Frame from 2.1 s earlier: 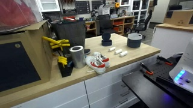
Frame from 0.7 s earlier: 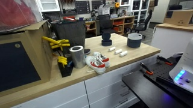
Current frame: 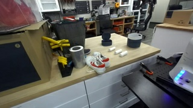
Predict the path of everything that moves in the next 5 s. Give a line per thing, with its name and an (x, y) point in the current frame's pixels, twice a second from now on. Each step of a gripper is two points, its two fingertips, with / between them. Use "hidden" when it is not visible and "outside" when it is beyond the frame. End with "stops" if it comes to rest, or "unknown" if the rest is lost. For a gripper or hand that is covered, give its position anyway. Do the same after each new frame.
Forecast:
gripper: (151, 11)/(141, 13) (148, 15)/(139, 17) (148, 14)/(139, 17) (145, 19)/(136, 21) (143, 23)/(136, 26) (144, 28)/(137, 31) (143, 30)/(137, 34) (146, 30)/(139, 34) (146, 31)/(139, 36) (145, 31)/(139, 35) (144, 32)/(137, 35)

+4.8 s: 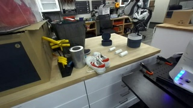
navy and grey fabric basket: (135, 40) (134, 40) (134, 40) (135, 41) (138, 42) (144, 43) (146, 43) stops
gripper: (145, 31)/(139, 35) (141, 34)/(133, 37) (143, 40)/(135, 41) (146, 41)/(138, 42) (149, 42)/(141, 44) (157, 41)/(150, 44) (161, 40)/(153, 43) (159, 37)/(151, 40) (156, 33)/(148, 35) (152, 31)/(144, 33) (150, 32)/(143, 33)

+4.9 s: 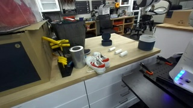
gripper: (150, 31)/(143, 33) (148, 35)/(143, 36) (148, 36)/(144, 37) (148, 37)/(146, 38) (147, 38)/(144, 40) (147, 39)/(145, 41) (146, 39)/(145, 41) (146, 39)/(145, 41) (146, 40)/(145, 41) (146, 41)/(144, 43) (146, 42)/(143, 44)

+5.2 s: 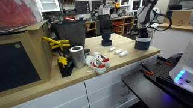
gripper: (145, 42)/(142, 45) (142, 44)/(141, 45) (140, 45)/(140, 45) (140, 40)/(140, 40) (138, 36)/(138, 36) (141, 39)/(141, 40) (142, 44)/(142, 44) (141, 45)/(141, 45) (141, 45)/(140, 45) (142, 45)/(139, 46) (141, 45)/(139, 46)

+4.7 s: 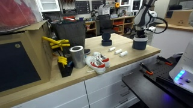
small white cylinder: hidden hidden hidden (138, 36) (136, 33) (132, 32) (126, 38) (122, 44) (118, 47) (116, 48) (115, 49)
gripper: (142, 44)/(139, 46) (140, 45)/(139, 46) (140, 45)/(138, 46) (139, 37)/(138, 38) (138, 31)/(136, 32) (131, 32)/(130, 32) (126, 39)/(124, 39) (123, 45)/(120, 45) (119, 47)/(117, 46) (118, 47)/(116, 46) (119, 49)/(116, 46)

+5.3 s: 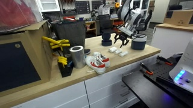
gripper: (120, 48)/(115, 44) (126, 43)/(118, 40) (136, 39)/(127, 38) (140, 30)/(131, 30) (142, 27)/(134, 27) (141, 27)/(134, 28) (143, 30)/(136, 32) (144, 33)/(138, 35) (141, 35)/(136, 37) (142, 35)/(137, 36) (145, 32)/(140, 34)

